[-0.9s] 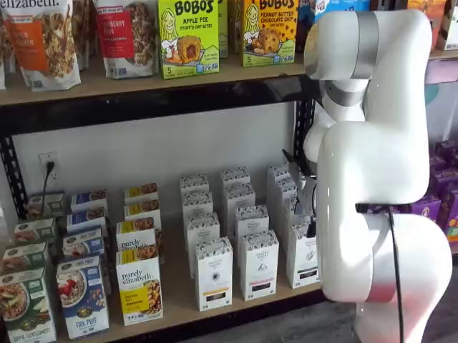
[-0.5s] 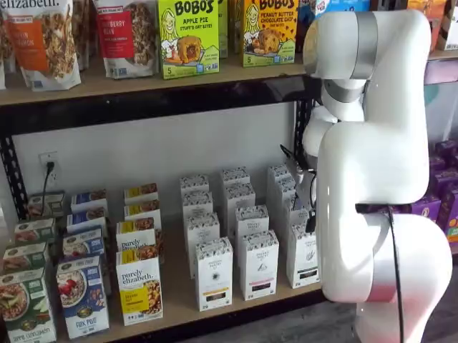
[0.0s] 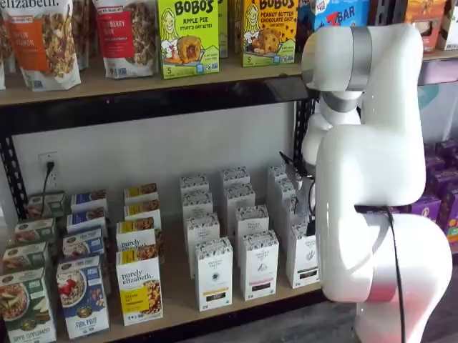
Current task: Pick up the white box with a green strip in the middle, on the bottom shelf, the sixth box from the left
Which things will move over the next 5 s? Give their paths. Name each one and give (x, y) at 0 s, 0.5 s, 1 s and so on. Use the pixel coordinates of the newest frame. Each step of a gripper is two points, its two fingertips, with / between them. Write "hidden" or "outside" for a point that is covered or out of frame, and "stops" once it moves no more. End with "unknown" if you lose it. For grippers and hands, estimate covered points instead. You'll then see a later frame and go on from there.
gripper: (309, 233)/(298, 214) (308, 237)/(297, 218) (309, 241)/(298, 222) (309, 246)/(298, 228) (309, 250)/(298, 231) (308, 248)/(300, 233) (307, 246)/(300, 235) (308, 249)/(301, 236) (311, 244)/(304, 231) (316, 242)/(307, 227) (316, 236)/(307, 220)

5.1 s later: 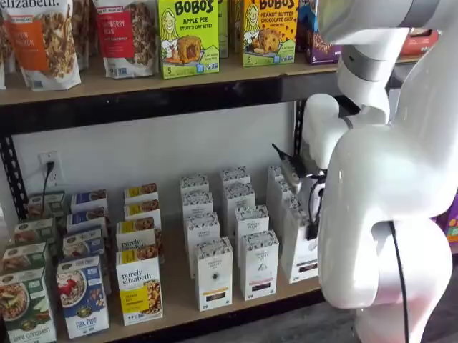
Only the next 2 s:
white box with green strip: (303, 245) (232, 278) (186, 303) (206, 273) (238, 259)
gripper: (312, 234)/(303, 218) (223, 255)/(217, 240) (186, 286)/(182, 268) (206, 260)/(202, 243) (240, 248)/(234, 231)

